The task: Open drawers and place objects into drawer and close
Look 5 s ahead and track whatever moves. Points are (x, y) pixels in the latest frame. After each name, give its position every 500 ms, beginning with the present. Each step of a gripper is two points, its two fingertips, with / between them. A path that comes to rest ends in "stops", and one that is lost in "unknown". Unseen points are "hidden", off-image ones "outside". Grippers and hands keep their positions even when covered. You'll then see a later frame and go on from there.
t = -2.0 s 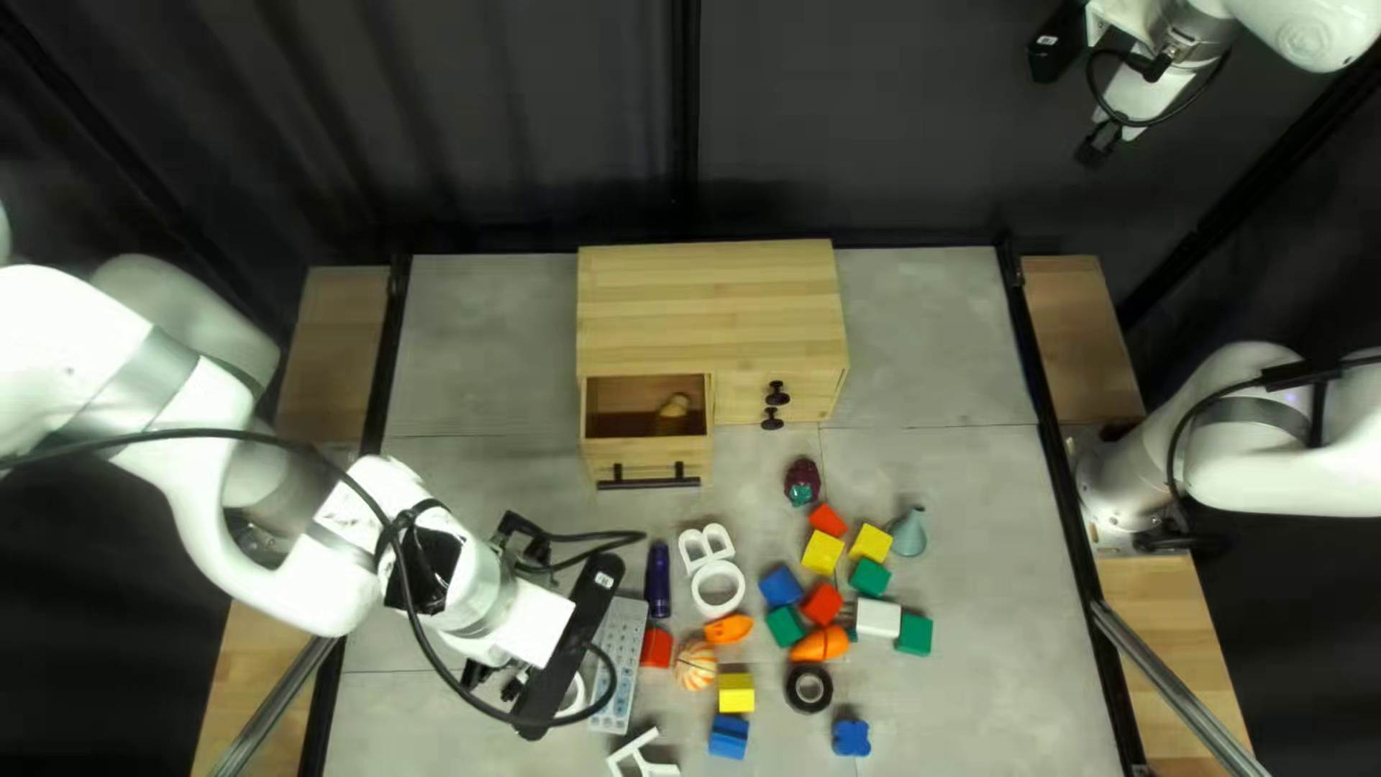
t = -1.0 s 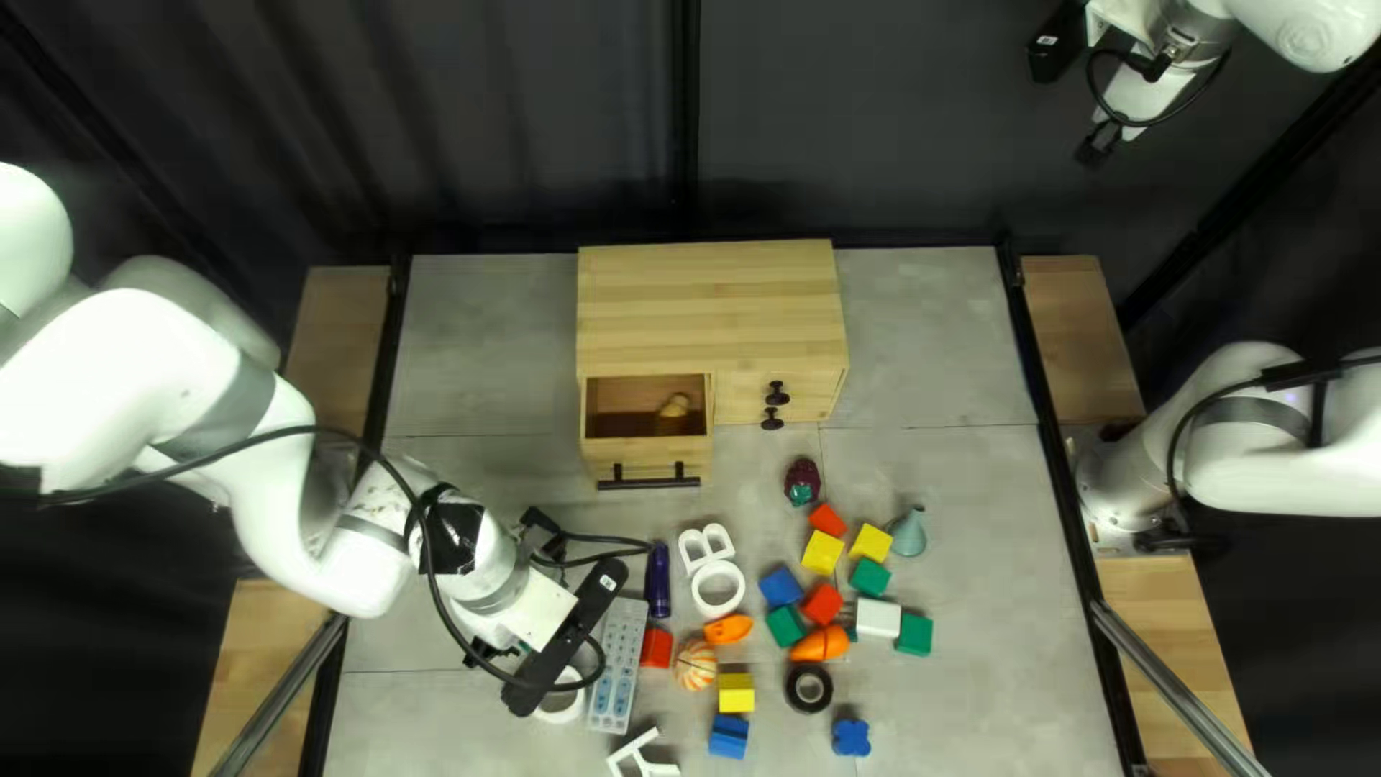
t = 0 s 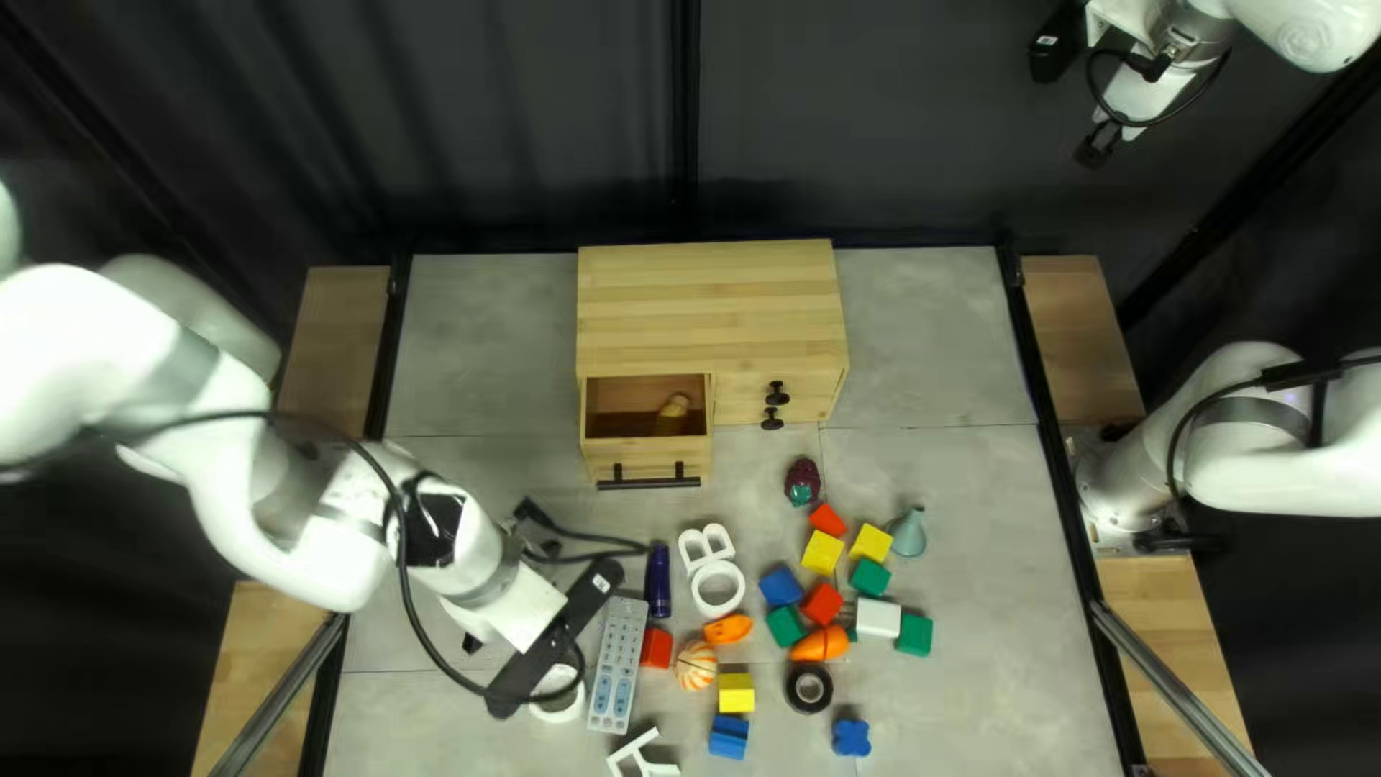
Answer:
left gripper: (486, 628)/(511, 591) (525, 550)/(548, 507) (565, 471)/(584, 423) (570, 450)/(590, 388) (533, 501)/(557, 417) (503, 614)/(537, 531) (554, 682)/(582, 598) (632, 689)/(644, 606) (641, 686)/(650, 604) (641, 692)/(655, 611) (642, 686)/(661, 615)

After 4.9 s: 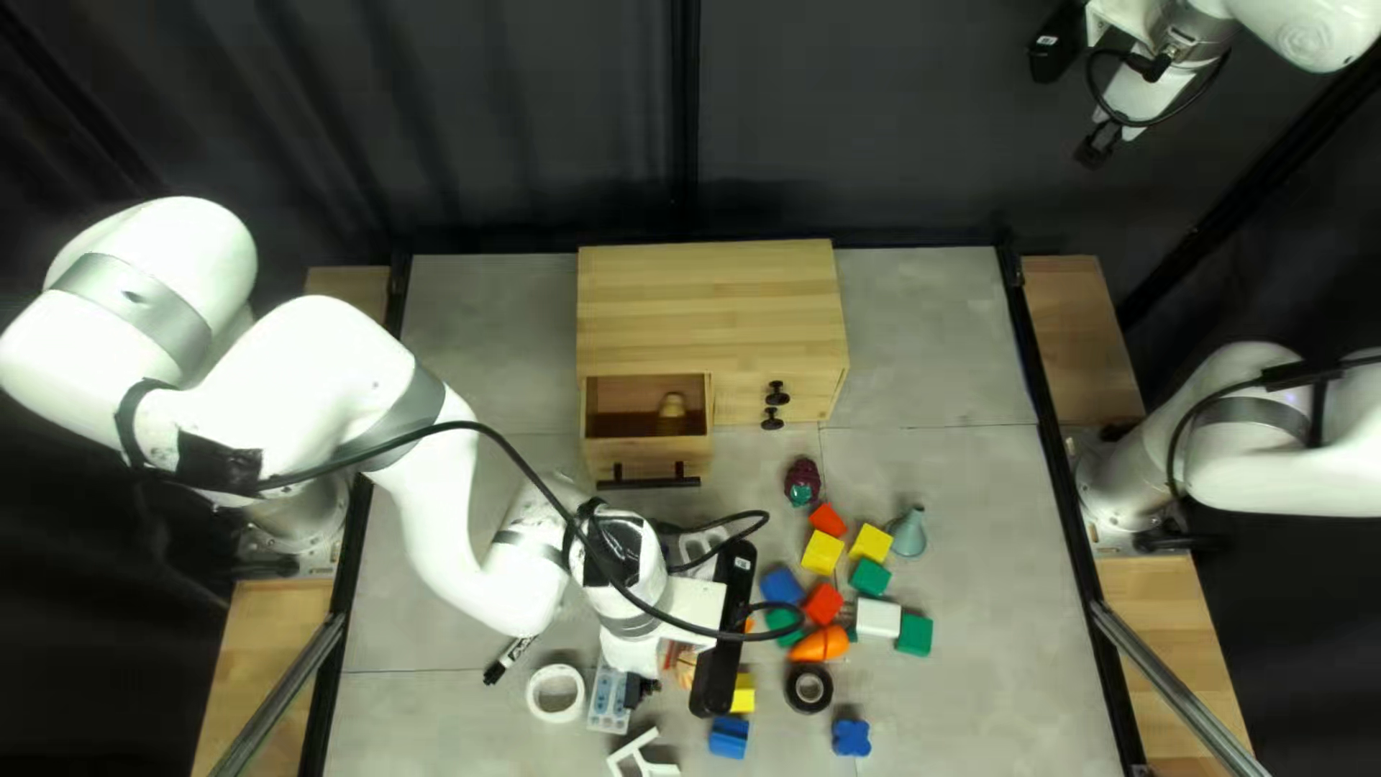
left gripper: (641, 688)/(660, 613) (649, 672)/(662, 628) (644, 679)/(655, 636) (637, 701)/(646, 656) (637, 618)/(642, 572) (650, 496)/(652, 451) (652, 458)/(652, 413) (652, 431)/(650, 387) (647, 433)/(639, 372) (640, 459)/(633, 382) (628, 534)/(642, 451)

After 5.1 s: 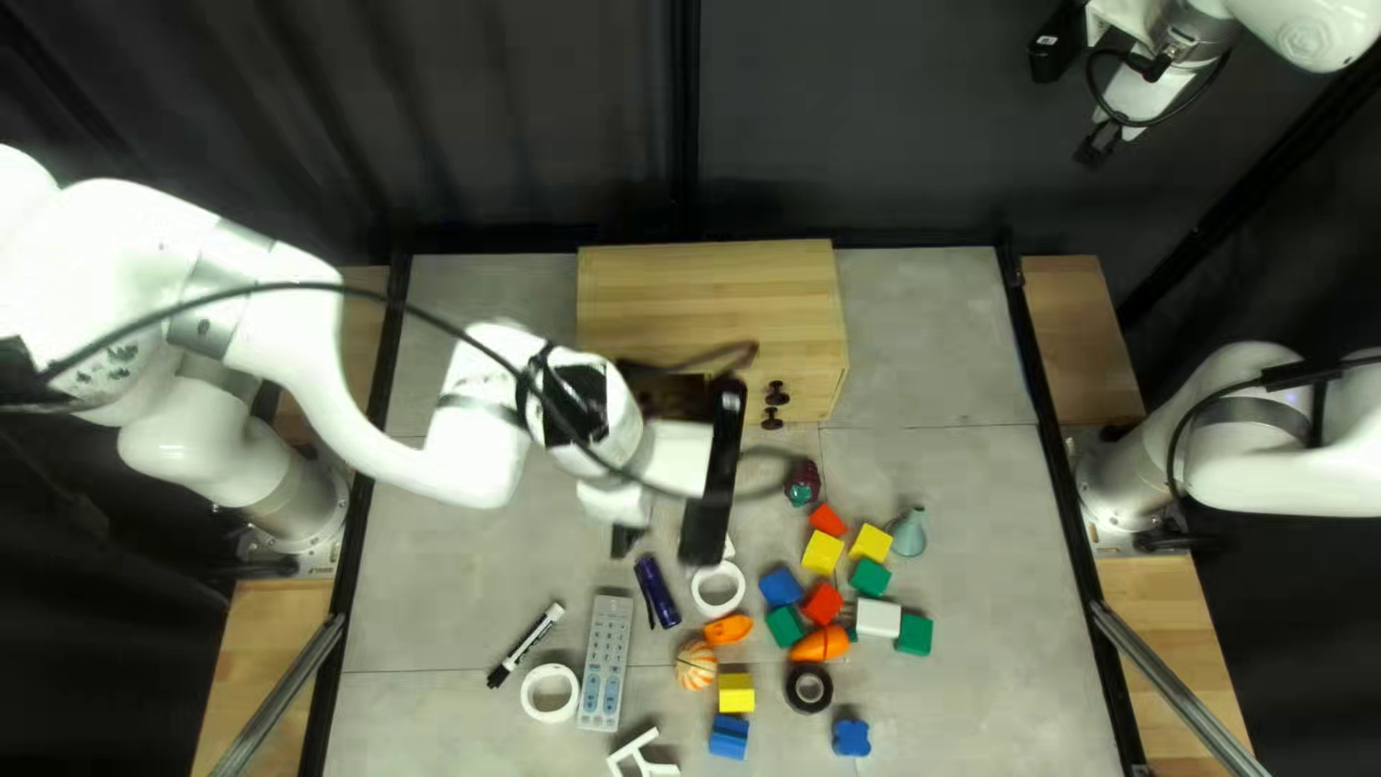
left gripper: (626, 546)/(643, 462) (626, 610)/(660, 535) (638, 625)/(664, 547) (639, 628)/(658, 550) (642, 660)/(661, 580) (644, 689)/(667, 608) (642, 703)/(672, 624) (643, 721)/(685, 648) (647, 723)/(697, 655) (653, 711)/(709, 648) (660, 700)/(720, 642)

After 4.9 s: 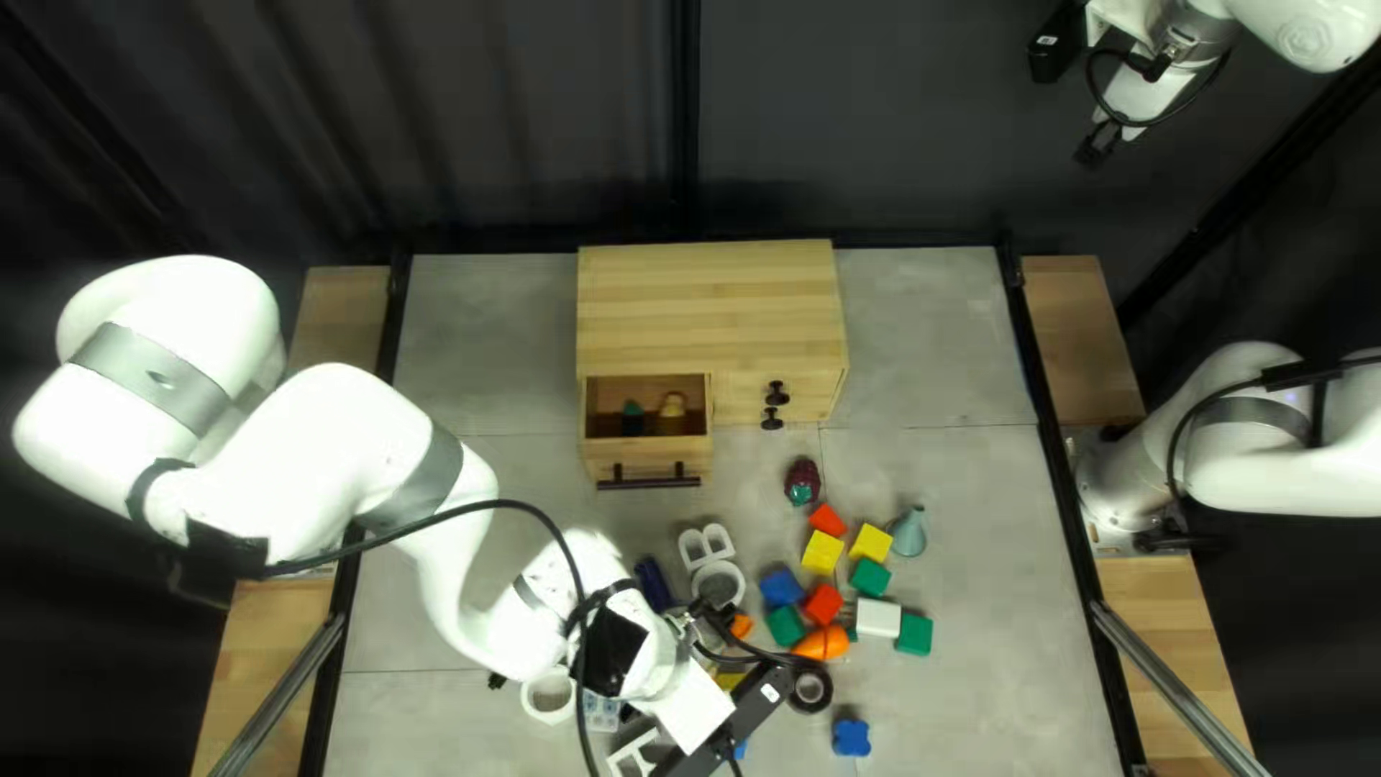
green block: (632, 417) (632, 417) (632, 417) (632, 417) hidden hidden hidden hidden hidden (604, 406) (604, 406)
small orange oval toy: (727, 630) (739, 625) (750, 615) (751, 611) (751, 611) (751, 611) (751, 611) (751, 611) (751, 611) (751, 611) hidden
left gripper: (658, 701)/(719, 643) (670, 689)/(718, 643) (669, 696)/(703, 663) (650, 664)/(681, 629) (638, 551)/(659, 510) (628, 459)/(641, 408) (624, 467)/(639, 391) (615, 534)/(635, 452) (628, 595)/(662, 519) (640, 656)/(689, 587) (696, 674)/(741, 602)

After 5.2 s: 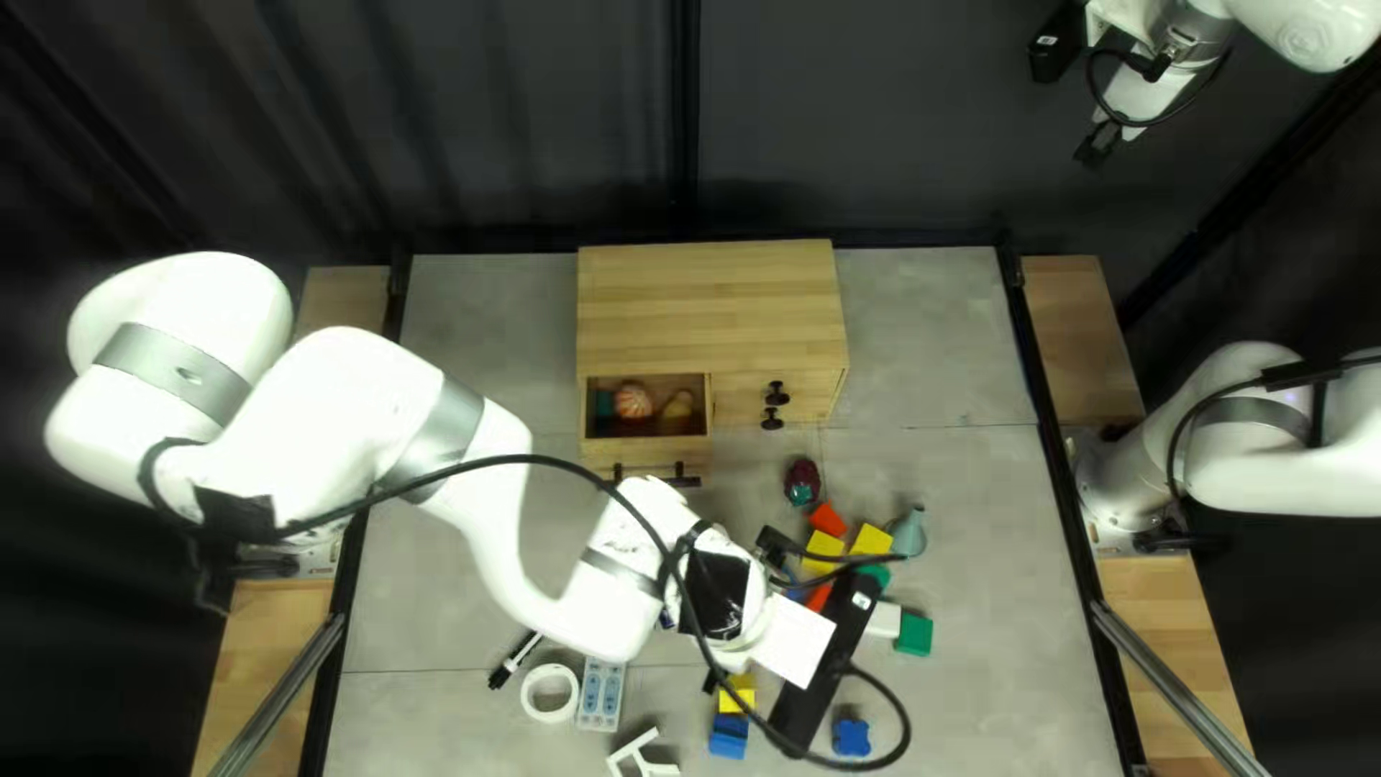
left gripper: (714, 680)/(757, 607) (728, 660)/(751, 581) (744, 657)/(754, 585) (748, 642)/(750, 593) (736, 611)/(738, 579) (692, 533)/(695, 499) (657, 465)/(660, 430) (651, 438)/(650, 404) (647, 434)/(642, 396) (638, 465)/(629, 385) (578, 547)/(579, 461)

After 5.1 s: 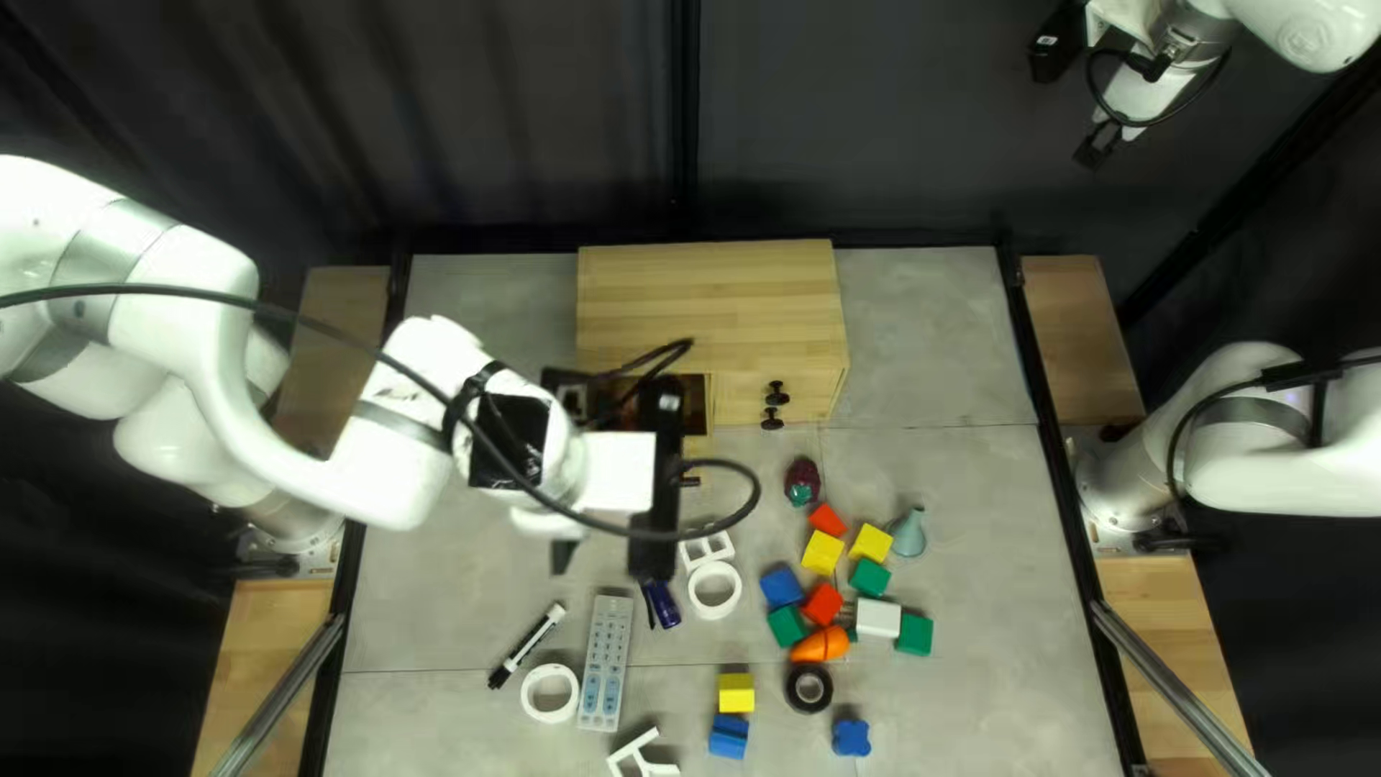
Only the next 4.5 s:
left gripper: (567, 561)/(570, 475) (457, 672)/(503, 596) (404, 734)/(460, 663) (354, 776)/(412, 747) (339, 776)/(397, 776) stops
right gripper: (1085, 162)/(1101, 104) (1085, 162)/(1101, 104) (1085, 162)/(1101, 104) (1085, 162)/(1101, 104) (1083, 168)/(1098, 110) (1054, 232)/(1062, 169) (1010, 332)/(1004, 260) (965, 431)/(947, 351) (952, 494)/(924, 413) (918, 652)/(872, 582)

